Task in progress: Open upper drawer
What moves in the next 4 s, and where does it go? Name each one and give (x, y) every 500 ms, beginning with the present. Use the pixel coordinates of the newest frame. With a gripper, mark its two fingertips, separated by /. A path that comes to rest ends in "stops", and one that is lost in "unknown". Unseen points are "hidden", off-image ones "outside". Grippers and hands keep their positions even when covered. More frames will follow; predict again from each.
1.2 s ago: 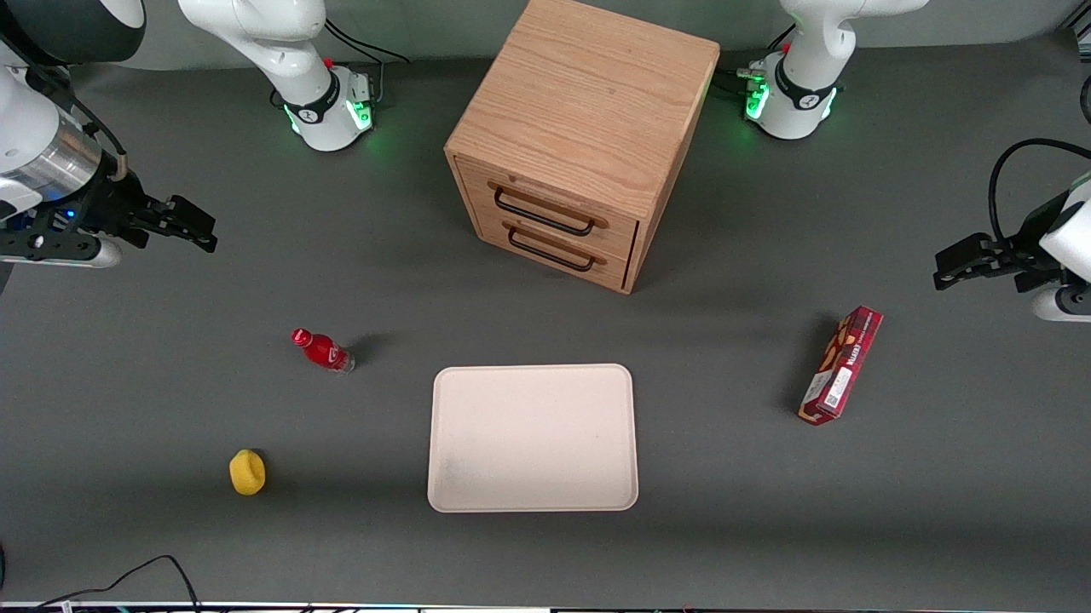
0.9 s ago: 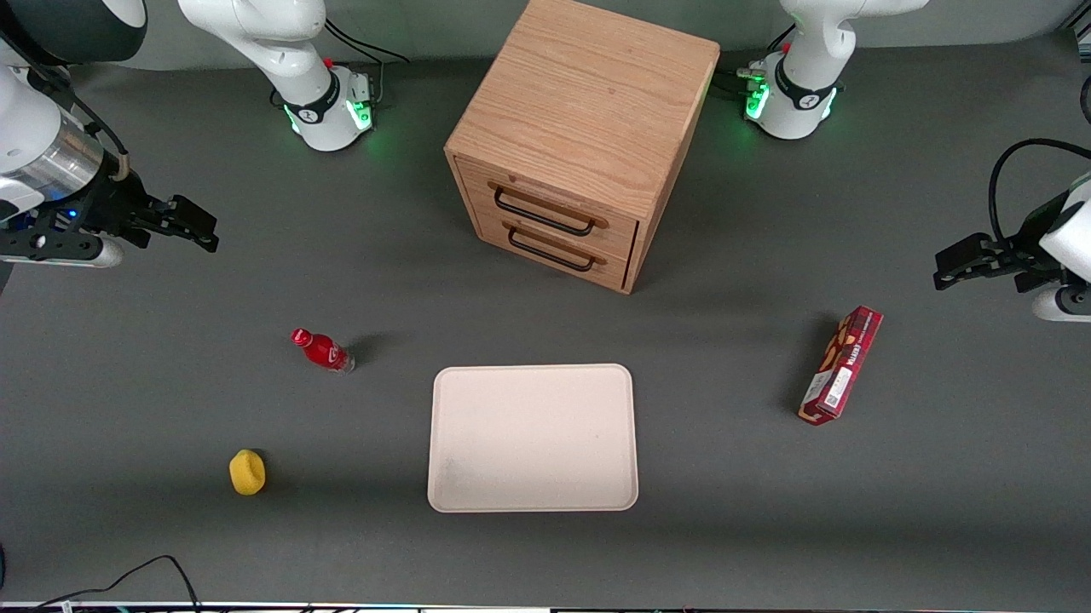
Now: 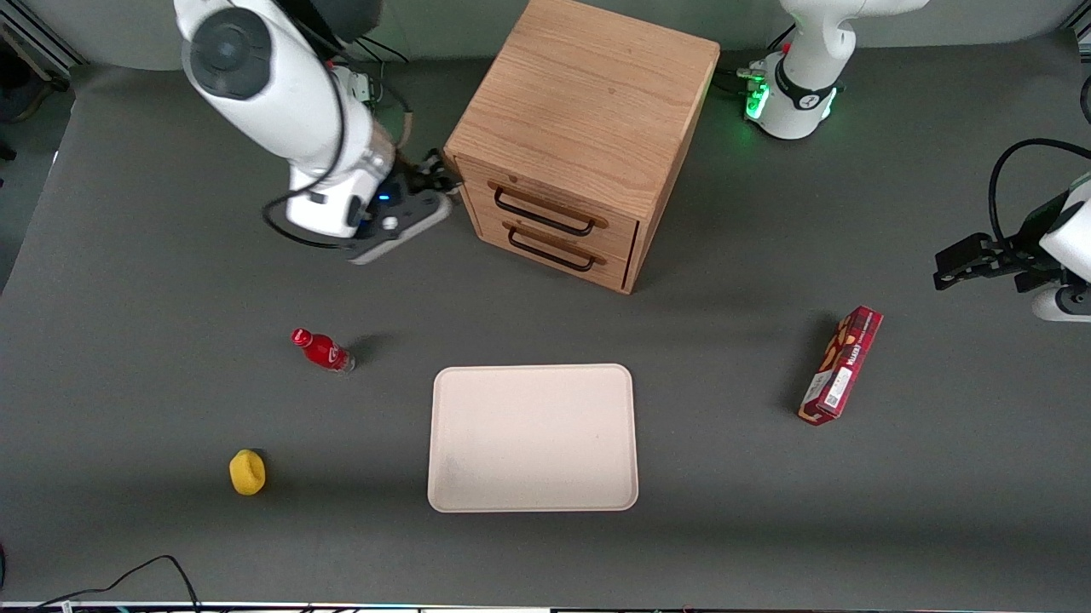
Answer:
wooden upper drawer with dark handle: (575, 143) (575, 143) (575, 143) (575, 143) (567, 159) (550, 196) (534, 231) (521, 258) (515, 271)
gripper: (399, 232)/(453, 201) (491, 261)/(525, 213) (514, 258)/(541, 209) (520, 265)/(544, 218) (517, 288)/(539, 240) (494, 323)/(519, 275) (459, 364)/(488, 316) (436, 395)/(467, 345) (424, 406)/(455, 357)

